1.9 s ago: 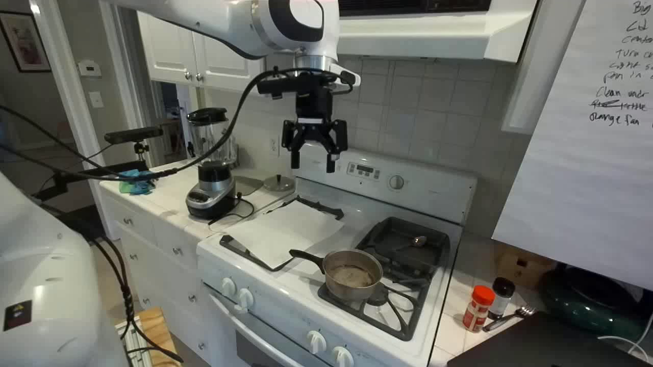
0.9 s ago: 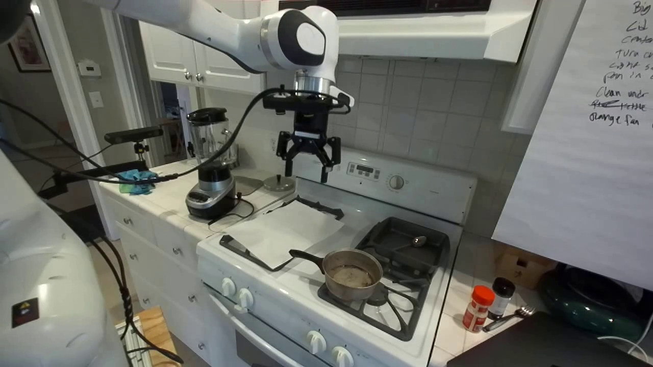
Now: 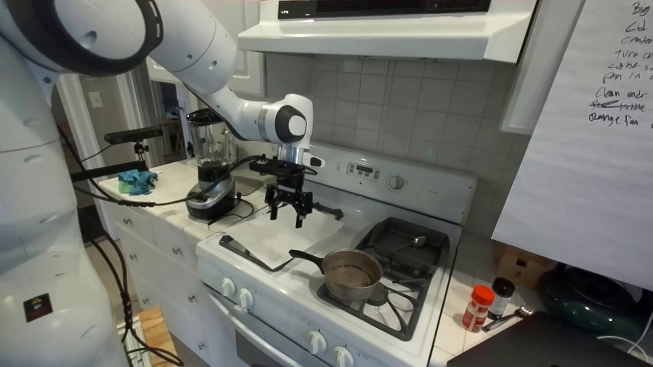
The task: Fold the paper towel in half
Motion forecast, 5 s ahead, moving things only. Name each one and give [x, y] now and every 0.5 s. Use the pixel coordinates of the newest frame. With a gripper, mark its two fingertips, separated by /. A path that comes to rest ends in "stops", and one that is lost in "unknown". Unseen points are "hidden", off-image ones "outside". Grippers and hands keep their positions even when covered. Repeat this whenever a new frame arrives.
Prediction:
gripper: [300, 227]/[277, 220] [296, 235]/[272, 227] [294, 224]/[270, 219] [284, 226]/[258, 225] [284, 228]/[257, 229] [272, 236]/[244, 238] [274, 242]/[246, 248] [271, 247]/[245, 255] [278, 246]/[253, 256] [277, 248]/[257, 257] [275, 246]/[262, 252]

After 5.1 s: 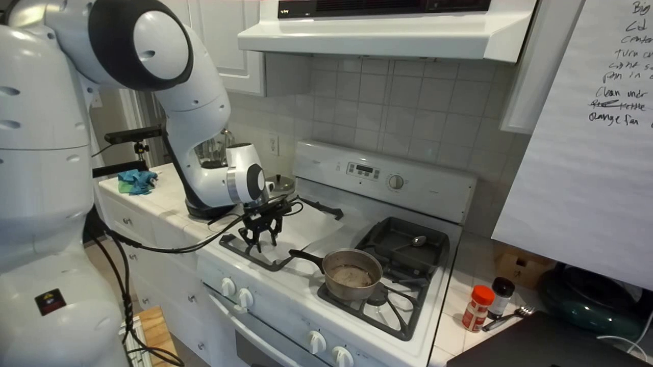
white paper towel: [285, 230] [281, 228] [278, 226] [283, 229] [286, 231] [294, 229] [296, 230] [300, 229] stops
gripper: [274, 244]/[261, 251] [261, 241]/[257, 242] [255, 227]/[255, 227] [257, 232]/[256, 232] [265, 227]/[265, 227] [279, 218]/[279, 218] [290, 226]/[290, 226] [300, 230]/[299, 230] [315, 239]/[306, 233] [334, 227]/[313, 219] [326, 213]/[304, 206]

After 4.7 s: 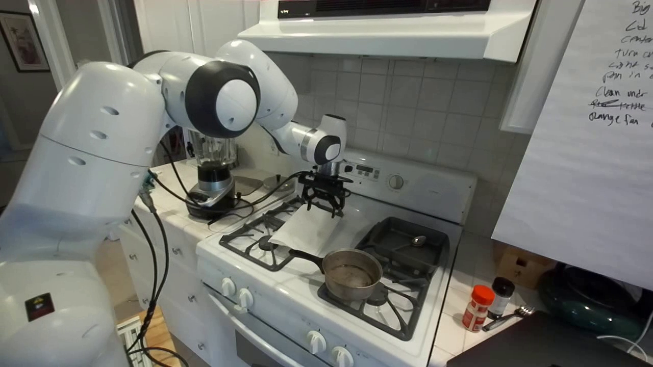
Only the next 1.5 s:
gripper: [333, 218]/[311, 211] [320, 208]/[299, 202] [308, 196]/[287, 191] [289, 195]/[269, 190]

